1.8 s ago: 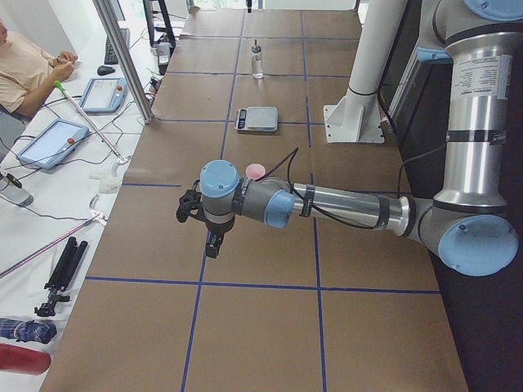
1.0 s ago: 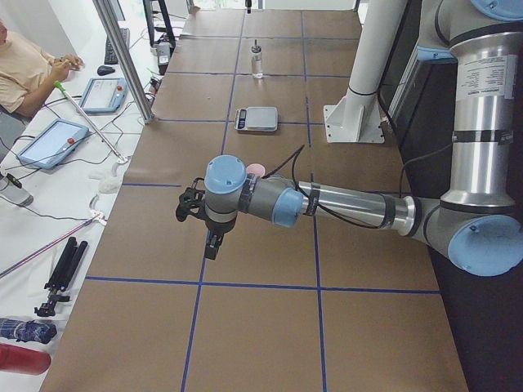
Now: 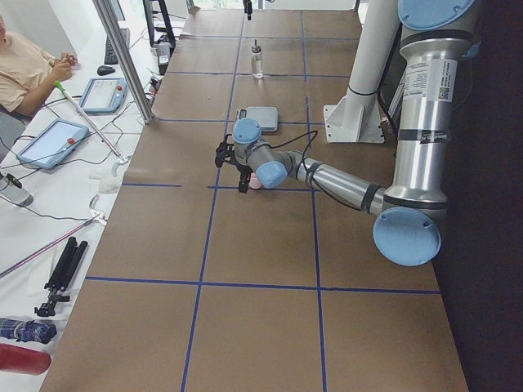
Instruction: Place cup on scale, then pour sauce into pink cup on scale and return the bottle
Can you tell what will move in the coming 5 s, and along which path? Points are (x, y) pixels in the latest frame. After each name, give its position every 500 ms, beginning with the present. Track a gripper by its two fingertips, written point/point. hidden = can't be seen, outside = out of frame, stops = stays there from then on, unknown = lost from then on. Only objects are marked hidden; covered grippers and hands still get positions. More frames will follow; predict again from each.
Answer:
pink cup: (256, 176) (256, 175) (256, 173) (257, 172) (258, 139) (260, 107) stops
robot's left gripper: (245, 191)/(251, 171) (250, 187)/(254, 168) (255, 191)/(258, 174) (258, 179)/(258, 178) (259, 130)/(259, 130) (263, 112)/(263, 112) (263, 113)/(263, 113) (265, 112)/(265, 112) (265, 112)/(265, 112) (266, 113)/(265, 110) (265, 107)/(264, 95)
robot's right gripper: (252, 20)/(249, 14) (253, 21)/(250, 15) (253, 22)/(250, 16) (253, 22)/(250, 16) (252, 23)/(249, 17) (253, 24)/(250, 18) (254, 25)/(251, 20) (254, 25)/(251, 20) (254, 26)/(252, 21) (255, 27)/(252, 22) (255, 31)/(251, 26)

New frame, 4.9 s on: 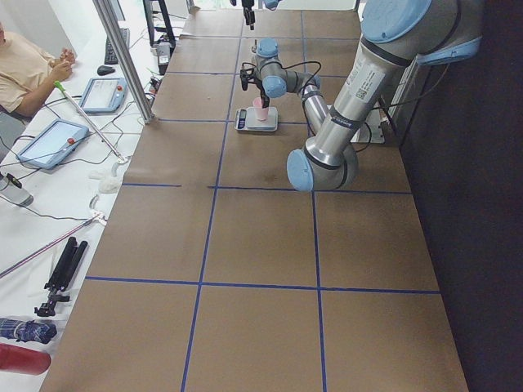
robot's left gripper: (266, 108)/(264, 97) (260, 102)/(259, 89) stops
robot's right gripper: (255, 30)/(251, 26) (263, 39)/(259, 36) (274, 48)/(269, 47) (278, 65)/(274, 64) (275, 68)/(272, 64) (268, 64)/(267, 57) (266, 62)/(265, 55) (263, 64)/(262, 56) (262, 66)/(261, 57) stops

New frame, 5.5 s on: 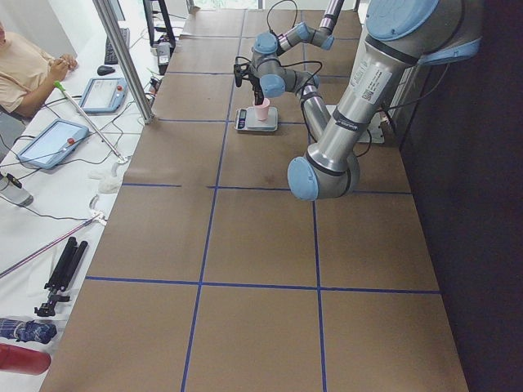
robot's left gripper: (258, 105)/(256, 91) (258, 105)/(256, 91) (258, 104)/(256, 90) (258, 106)/(257, 92) (258, 115)/(257, 101) stops
robot's right gripper: (258, 68)/(257, 59) (256, 66)/(256, 59) (253, 64)/(252, 58) (245, 67)/(245, 58) (244, 70)/(244, 59) (249, 73)/(248, 60) (255, 73)/(253, 60) (256, 73)/(253, 60) (257, 72)/(253, 59) (255, 75)/(252, 62) (254, 76)/(250, 64)

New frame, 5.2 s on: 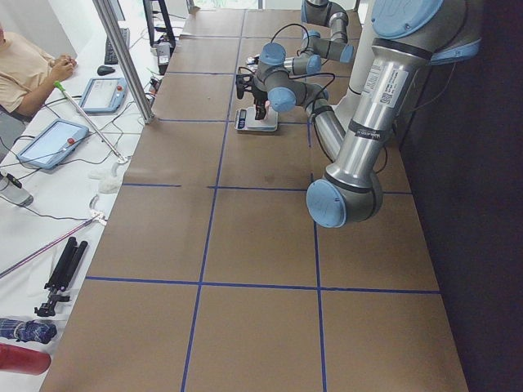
robot's right gripper: (253, 76)/(249, 64) (252, 77)/(248, 66) (251, 79)/(247, 69) (251, 79)/(247, 69) (250, 78)/(247, 68) (250, 77)/(247, 68) (250, 76)/(246, 67) (250, 76)/(248, 64) (257, 80)/(255, 67) (261, 82)/(260, 72) (258, 73)/(259, 68)

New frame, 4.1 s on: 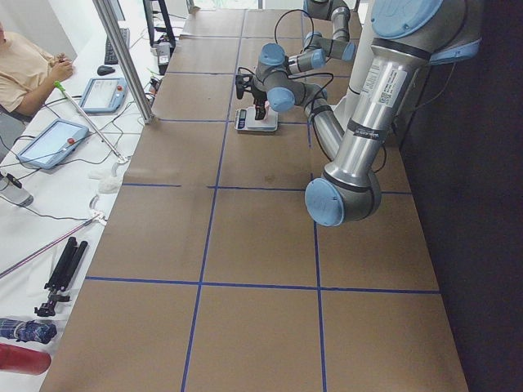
robot's right gripper: (258, 81)/(256, 69) (261, 80)/(260, 71) (256, 71)/(257, 65) (254, 66)/(257, 60) (255, 64)/(258, 58) (256, 65)/(258, 59) (256, 66)/(258, 59) (256, 67)/(258, 61) (257, 69)/(260, 61) (261, 70)/(264, 61) (273, 70)/(274, 60)

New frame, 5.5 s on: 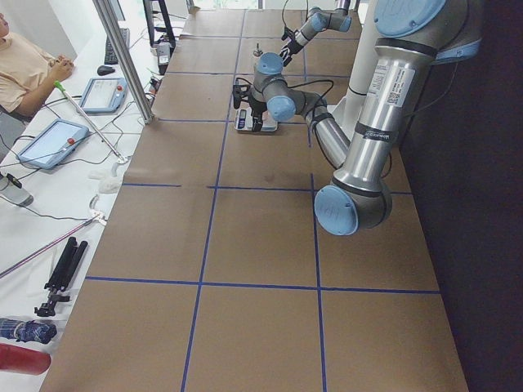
robot's left gripper: (253, 133)/(253, 119) (240, 146)/(243, 132) (220, 171)/(227, 157) (196, 208)/(209, 191) (174, 238)/(191, 216) (191, 255)/(204, 228) (197, 266)/(211, 239) (200, 278)/(212, 251) (199, 269)/(211, 243) stops
robot's right gripper: (281, 66)/(281, 57) (275, 57)/(275, 47) (263, 40)/(261, 30) (246, 22)/(243, 14) (242, 6)/outside (245, 4)/outside (248, 6)/(246, 0) stops

